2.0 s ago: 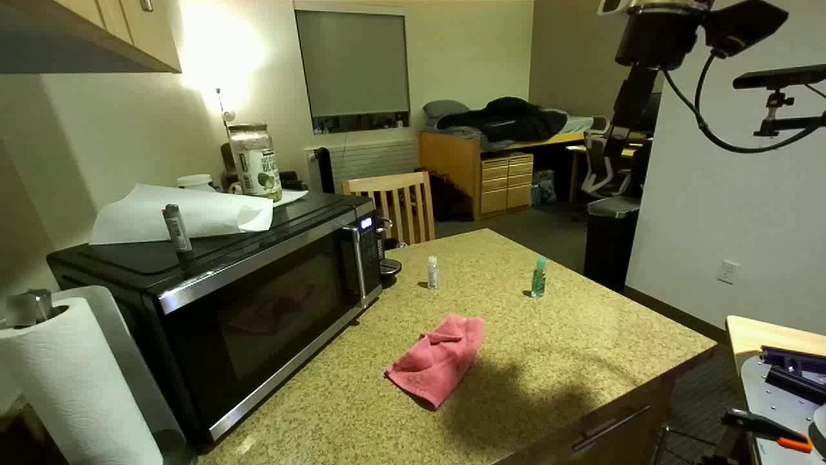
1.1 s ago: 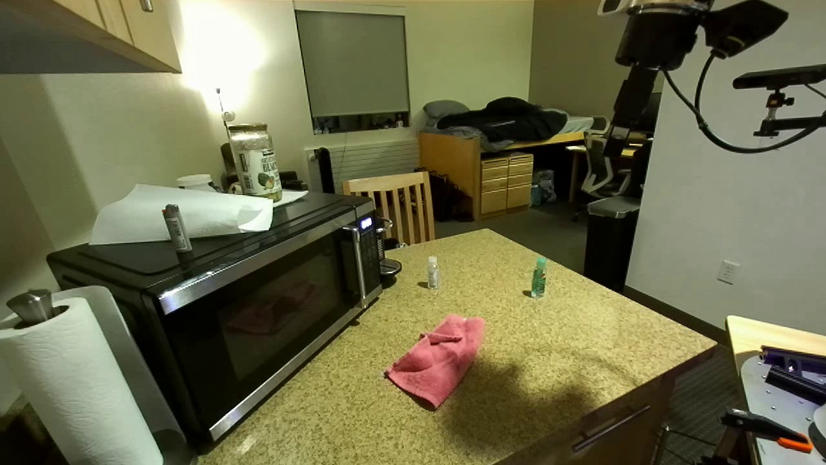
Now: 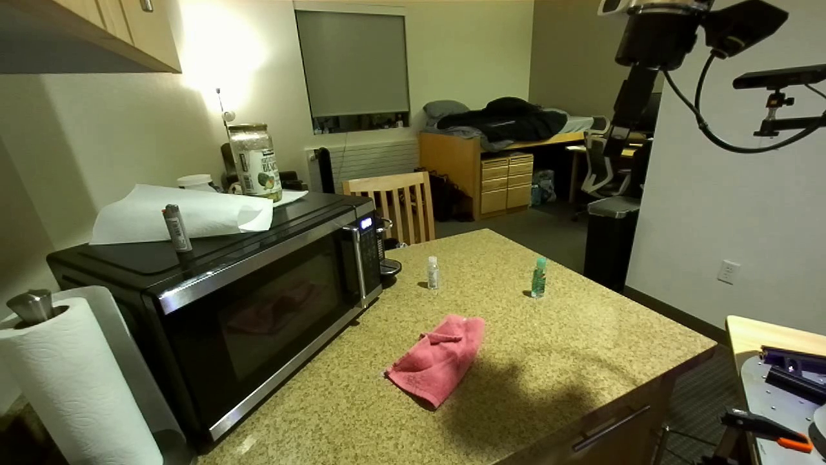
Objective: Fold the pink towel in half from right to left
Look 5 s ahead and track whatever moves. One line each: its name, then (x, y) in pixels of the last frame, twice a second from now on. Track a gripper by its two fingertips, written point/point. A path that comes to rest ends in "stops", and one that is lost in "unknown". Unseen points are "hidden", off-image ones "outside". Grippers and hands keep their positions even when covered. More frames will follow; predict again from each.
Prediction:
gripper: (611, 152)/(610, 158) (611, 152)/(610, 158) (611, 152)/(610, 158) (611, 155)/(608, 161) (579, 203)/(569, 214) (533, 236)/(520, 249) (515, 240)/(501, 253) (501, 257)/(486, 269) (484, 278)/(470, 288) (479, 287)/(466, 297) (480, 294)/(466, 305)

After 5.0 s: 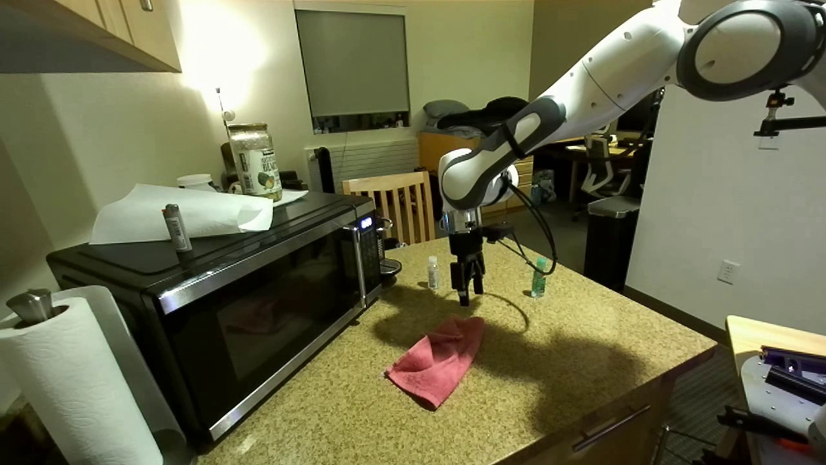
gripper: (480, 294)/(466, 305) (481, 296)/(468, 307) (479, 300)/(468, 314) (473, 305)/(462, 320) (474, 306)/(464, 321) (477, 309)/(466, 324) (479, 315)/(467, 331) (485, 319)/(474, 335) (475, 312)/(463, 328) stops

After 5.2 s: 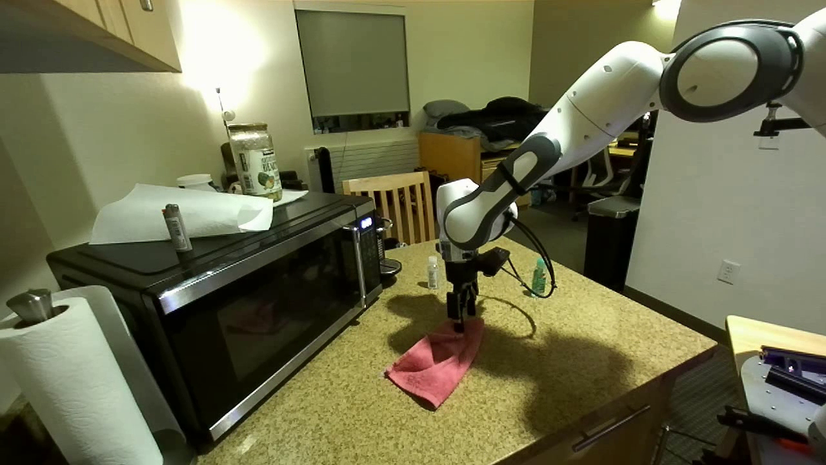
gripper: (472, 315)/(461, 330) (472, 317)/(464, 328) (468, 320)/(466, 323) (468, 319)/(466, 320) (468, 316)/(468, 318) (468, 315)/(467, 316) (465, 307)/(464, 308) (462, 303)/(461, 305) (460, 307)/(459, 309) (455, 311)/(455, 313) (452, 314)/(452, 316)

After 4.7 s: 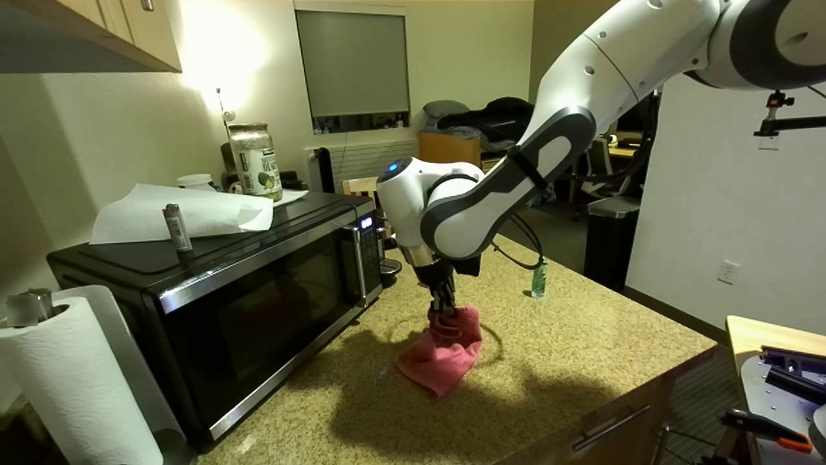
pink towel: (441, 353) (440, 354) (440, 355) (438, 357) (437, 360) (436, 362) (434, 365) (433, 368) (431, 373) (425, 384) (425, 389)
gripper: (454, 313)/(454, 315) (450, 315)/(450, 317) (445, 316)/(445, 318) (443, 320)/(443, 322) (442, 326)/(442, 329) (441, 333)/(441, 335) (438, 330)/(438, 333) (441, 330)/(441, 333) (438, 335)/(438, 338) (432, 342)/(432, 345) (430, 338)/(433, 354)

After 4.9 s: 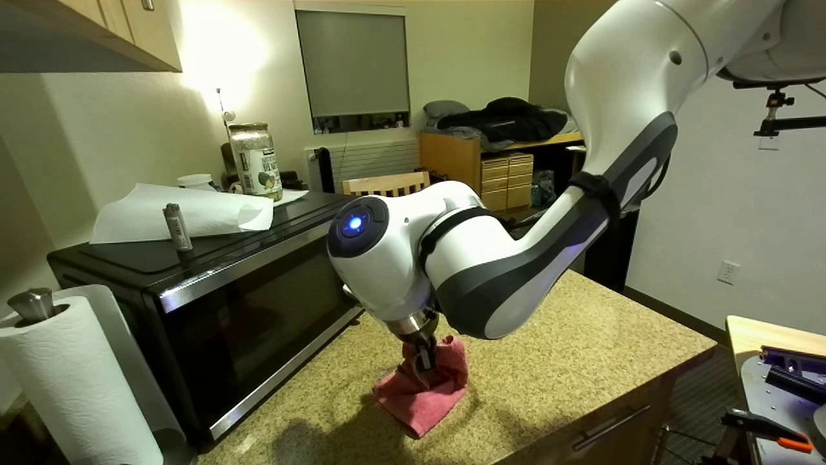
gripper: (431, 342)/(433, 350) (430, 327)/(436, 359) (447, 300)/(448, 340) (477, 279)/(465, 303) (474, 278)/(459, 289) (476, 290)/(466, 299) (485, 303)/(476, 313) (485, 320)/(478, 332) (474, 334)/(469, 351) (471, 338)/(466, 359) (471, 339)/(463, 362)

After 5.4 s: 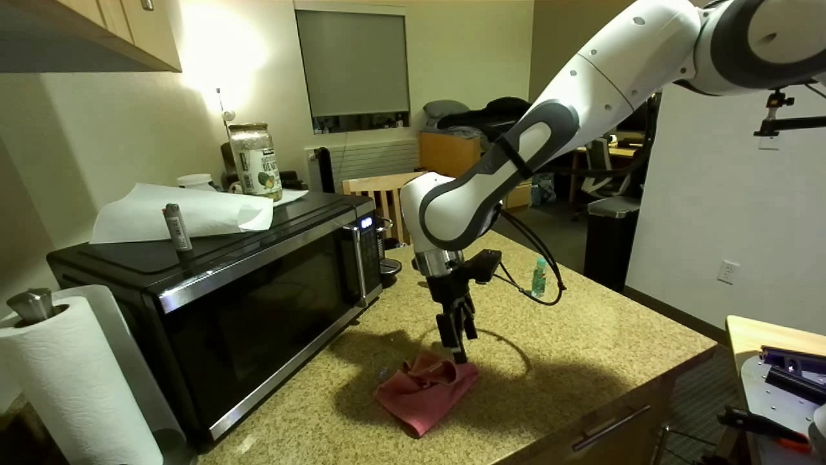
gripper: (473, 338)/(463, 361) (463, 327)/(452, 349) (454, 327)/(442, 348) (451, 333)/(439, 355) (459, 342)/(449, 365) (463, 346)/(453, 371) (463, 353)/(454, 379) (463, 363)/(457, 379) (461, 370)/(460, 372) (455, 358)/(454, 360) (450, 352)/(449, 354)

